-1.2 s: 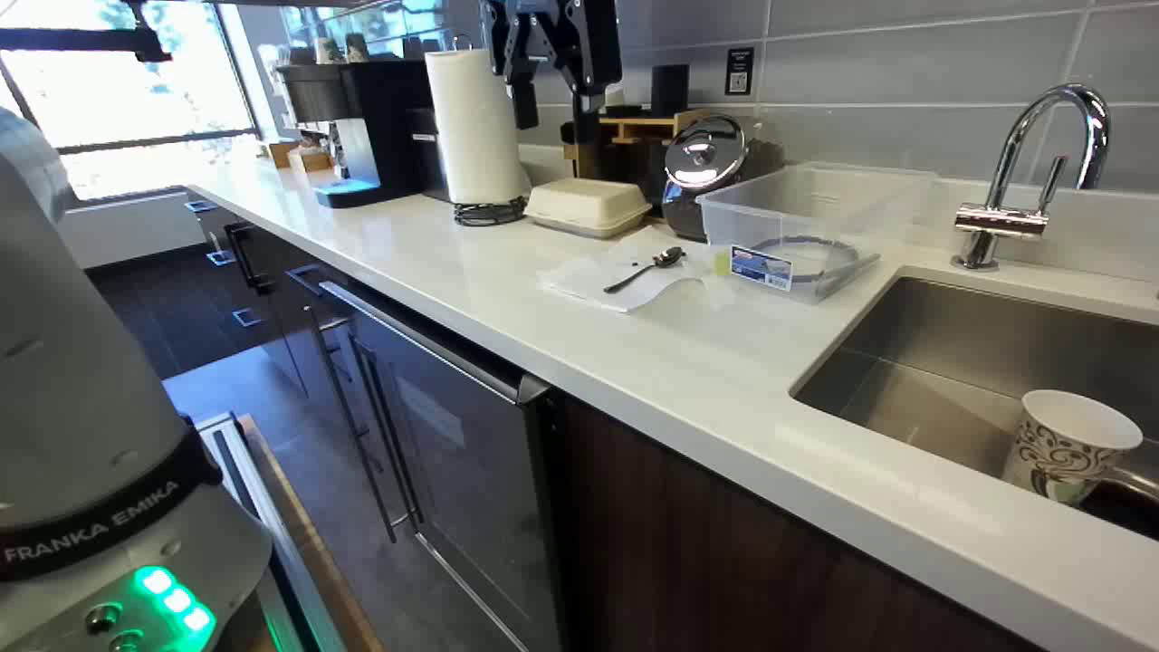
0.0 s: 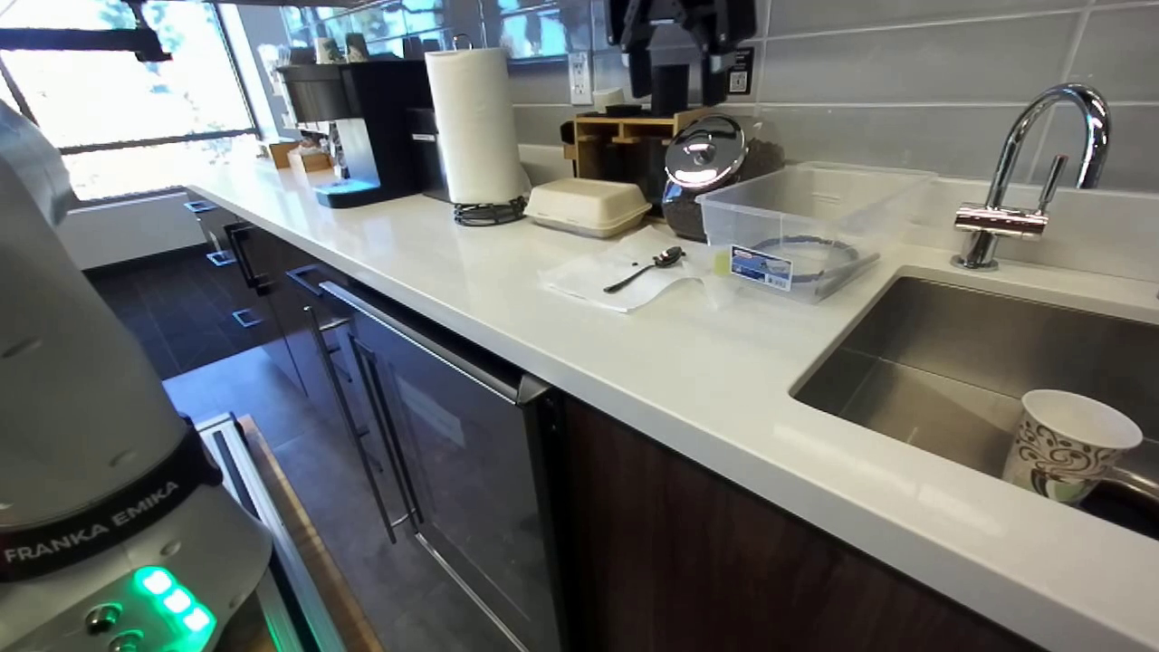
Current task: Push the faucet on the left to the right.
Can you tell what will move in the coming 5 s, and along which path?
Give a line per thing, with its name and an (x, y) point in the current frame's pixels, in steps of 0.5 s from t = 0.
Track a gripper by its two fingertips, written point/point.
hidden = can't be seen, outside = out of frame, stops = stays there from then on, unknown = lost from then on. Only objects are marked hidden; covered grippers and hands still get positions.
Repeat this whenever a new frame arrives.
black two-finger robot gripper: (641, 94)/(713, 101) (819, 51)/(905, 59) (925, 32)/(1017, 41) (1017, 27)/(1089, 37) (1112, 34)/(1157, 45) outside outside outside outside outside outside

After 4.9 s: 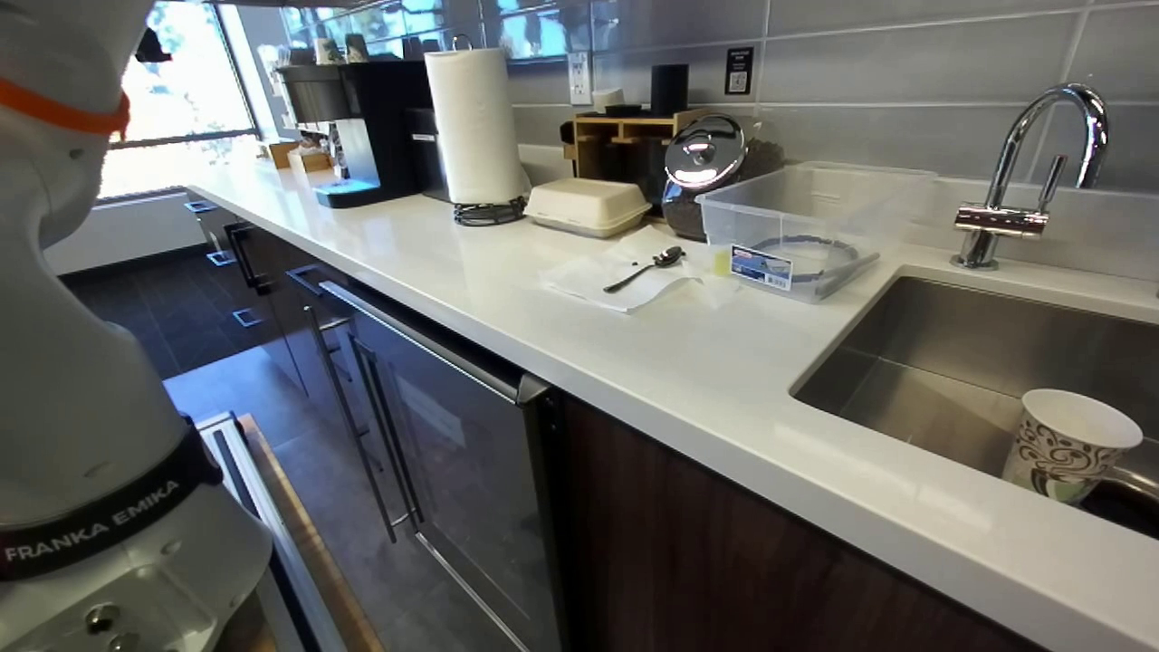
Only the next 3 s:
black two-finger robot gripper: outside outside outside outside (1027, 62)/(1157, 45) (1047, 34)/(1157, 21) (1061, 14)/(1157, 4)

